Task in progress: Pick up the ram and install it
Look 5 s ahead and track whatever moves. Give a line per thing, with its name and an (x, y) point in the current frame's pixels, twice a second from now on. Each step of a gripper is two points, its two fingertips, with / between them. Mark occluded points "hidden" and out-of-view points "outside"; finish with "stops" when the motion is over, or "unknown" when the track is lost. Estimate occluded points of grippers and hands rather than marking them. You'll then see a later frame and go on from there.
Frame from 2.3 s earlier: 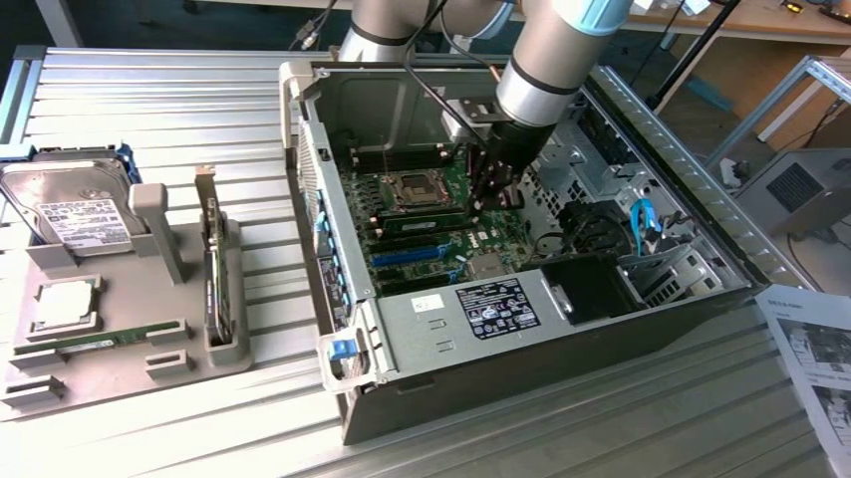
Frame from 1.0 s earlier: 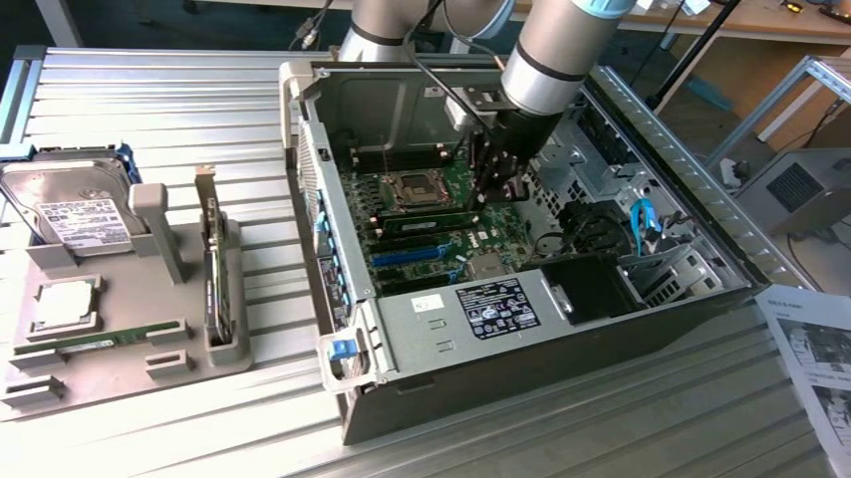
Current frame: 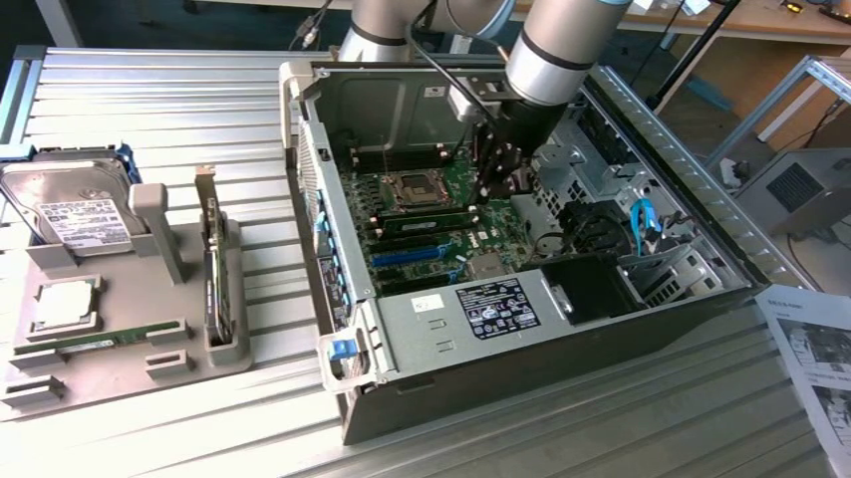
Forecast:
gripper: (478, 198)/(478, 199) (478, 198)/(478, 198) (473, 199)/(474, 199) (466, 201)/(466, 201) (457, 202)/(457, 202) (448, 204)/(448, 204) (439, 206)/(439, 206) (429, 208)/(429, 208) (419, 209)/(419, 210) (412, 211)/(412, 211) (405, 212)/(405, 212)

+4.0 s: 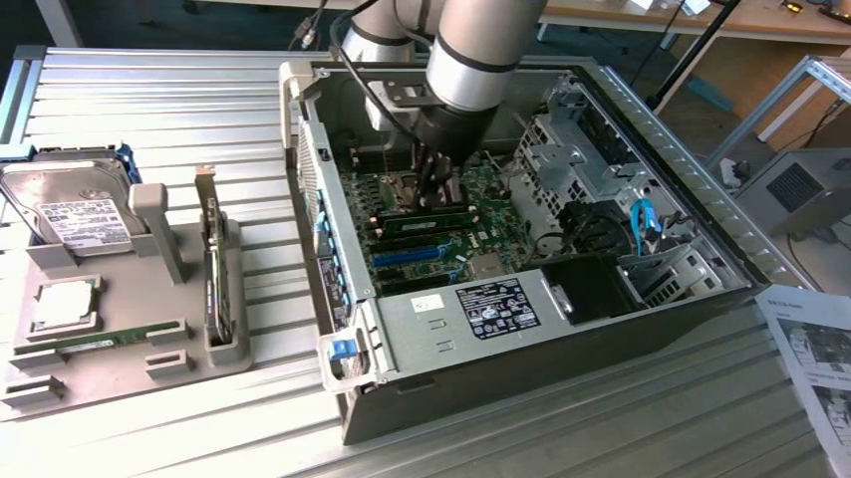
gripper: (419, 209)/(419, 210) (412, 211)/(412, 211) (405, 212)/(405, 212) (404, 213)/(404, 213) (403, 216)/(404, 217) (403, 218)/(403, 218) stops

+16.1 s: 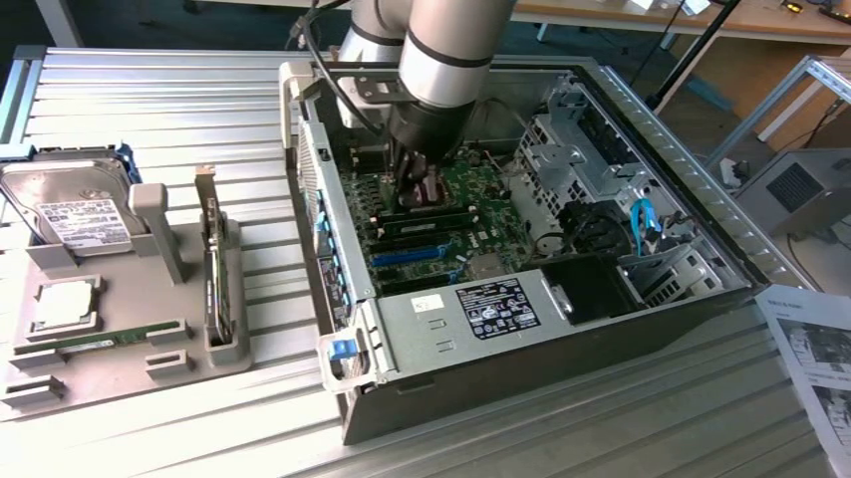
gripper: (401, 208)/(401, 209) (401, 208)/(401, 208) (408, 207)/(409, 207) (419, 206)/(419, 206) (430, 204)/(430, 204) (440, 203)/(440, 203) (448, 202)/(449, 202) (449, 202)/(449, 202) (454, 201)/(454, 201) (454, 200)/(455, 201) (457, 194)/(457, 195)

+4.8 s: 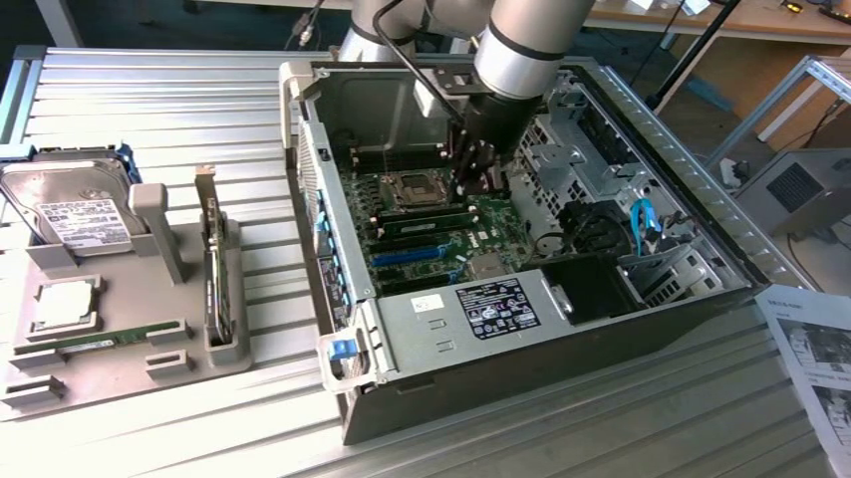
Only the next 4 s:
gripper: (456, 198)/(456, 198) (461, 184)/(461, 185) (469, 162)/(469, 162) (476, 144)/(476, 144) (477, 140)/(478, 140) stops

